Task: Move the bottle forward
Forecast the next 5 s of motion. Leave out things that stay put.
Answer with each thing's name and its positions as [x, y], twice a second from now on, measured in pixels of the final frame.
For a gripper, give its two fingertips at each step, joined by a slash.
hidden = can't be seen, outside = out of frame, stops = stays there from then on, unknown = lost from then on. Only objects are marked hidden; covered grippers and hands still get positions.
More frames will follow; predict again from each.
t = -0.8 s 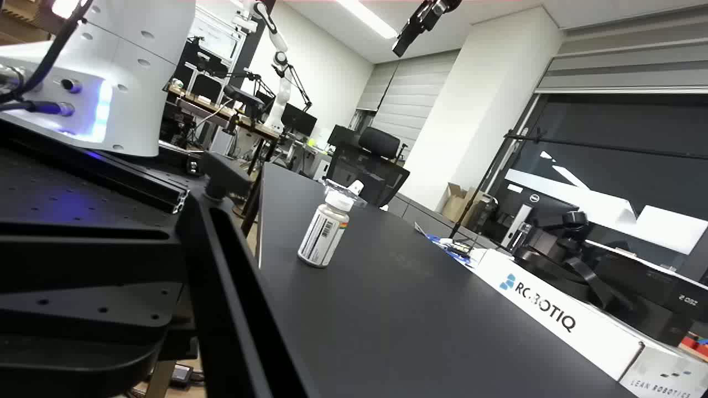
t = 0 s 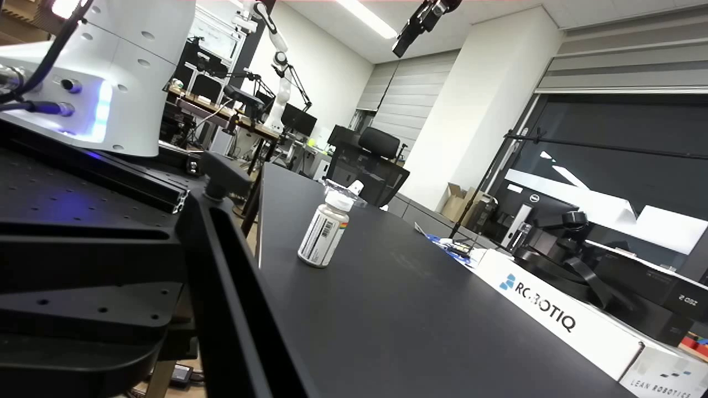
gripper: [426, 30]/[399, 54] [408, 58]/[389, 77] [391, 103]/[388, 111] [379, 136]/[393, 140] [356, 153]/[381, 161] [354, 158]/[378, 168] [354, 161]/[378, 169] [361, 178]/[381, 181] [341, 193]/[361, 197] [331, 200]/[352, 203] [328, 212]/[350, 213]

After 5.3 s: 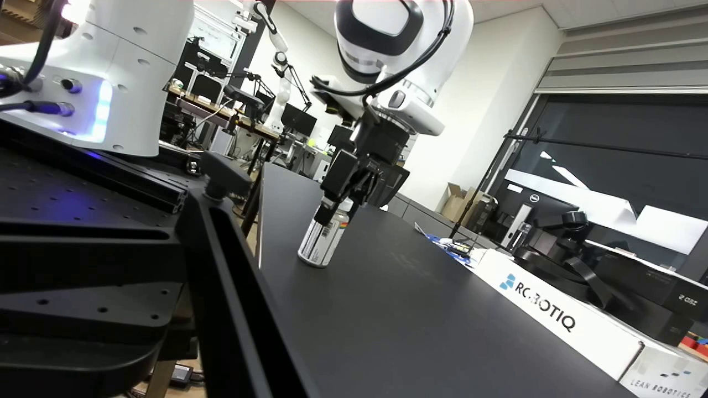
white pill bottle: [325, 230] [329, 230] [345, 205] [352, 202] [358, 202] [396, 210] [445, 220] [445, 232] [435, 252] stops
gripper: [323, 223]/[344, 222] [323, 232]/[336, 230] [340, 209]/[350, 208] [341, 203]/[351, 202] [343, 203]/[352, 202] [408, 211]/[412, 209] [449, 223]/[448, 220] [448, 231]/[445, 228] [436, 256]/[433, 252] [442, 255]/[438, 249] [461, 221]/[454, 217]

